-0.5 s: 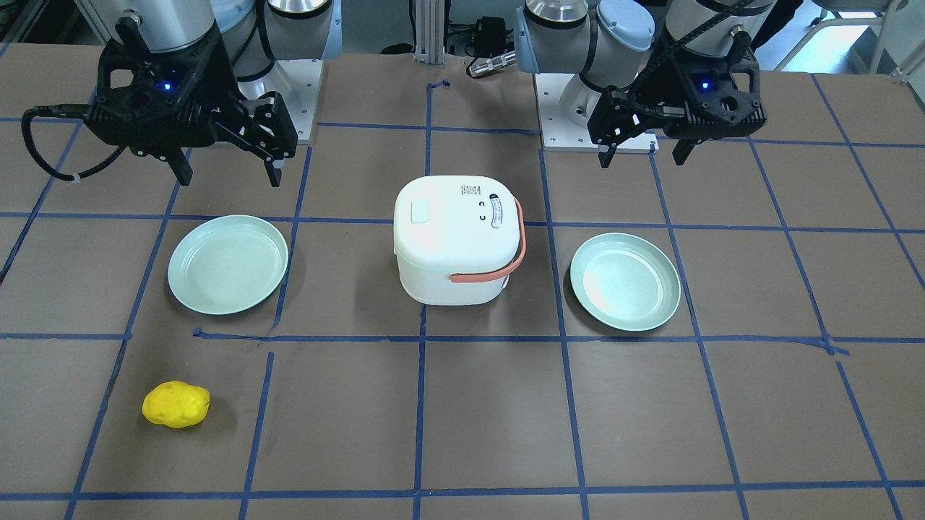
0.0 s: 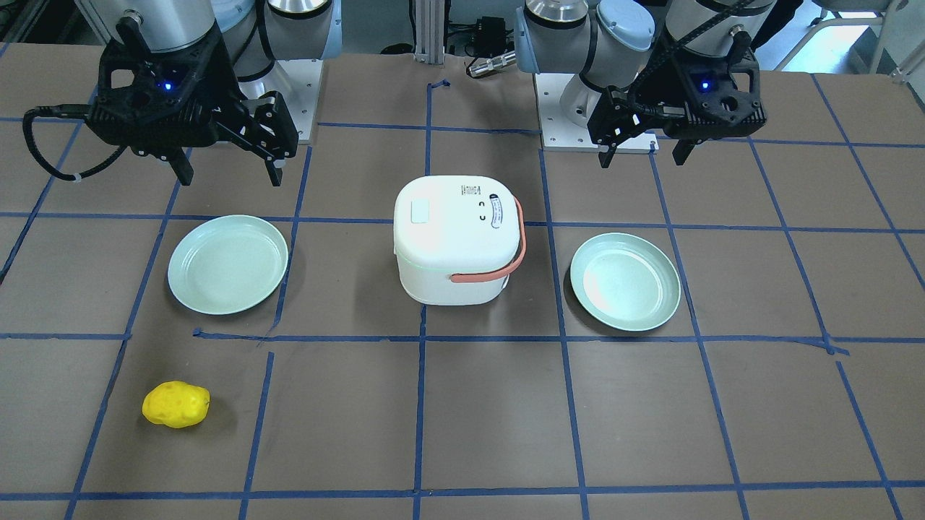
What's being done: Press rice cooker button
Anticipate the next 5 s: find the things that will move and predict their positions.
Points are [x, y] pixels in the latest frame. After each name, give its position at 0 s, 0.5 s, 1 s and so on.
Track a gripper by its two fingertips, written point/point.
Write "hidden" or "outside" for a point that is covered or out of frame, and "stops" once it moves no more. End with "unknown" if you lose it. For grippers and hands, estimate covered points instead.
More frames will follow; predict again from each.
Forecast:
robot's right gripper: [274, 182]/[192, 180] [275, 181]/[200, 180] [276, 180]/[202, 179] [277, 180]/[201, 179] [278, 180]/[202, 179] [280, 179]/[199, 177] [280, 178]/[198, 177] [311, 178]/[253, 178] [372, 187]/[371, 187] [410, 202]/[409, 202] [412, 201]/[412, 201]

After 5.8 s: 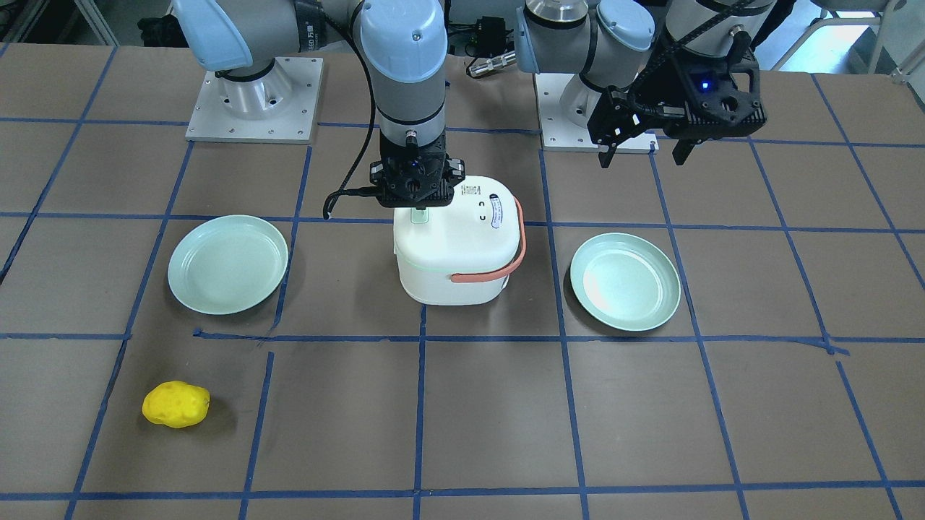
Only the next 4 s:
white rice cooker lid: [457, 218] [456, 218] [455, 218] [466, 207] [478, 192] [513, 182] [520, 181] stops
robot's right gripper: [418, 206]/[417, 206] [414, 208]/[414, 208] [414, 210]/[414, 210] [414, 210]/[413, 210] [397, 202]/[351, 201] [320, 197]/[244, 198] [265, 196]/[184, 192] [253, 188]/[171, 183] [253, 184]/[171, 179]

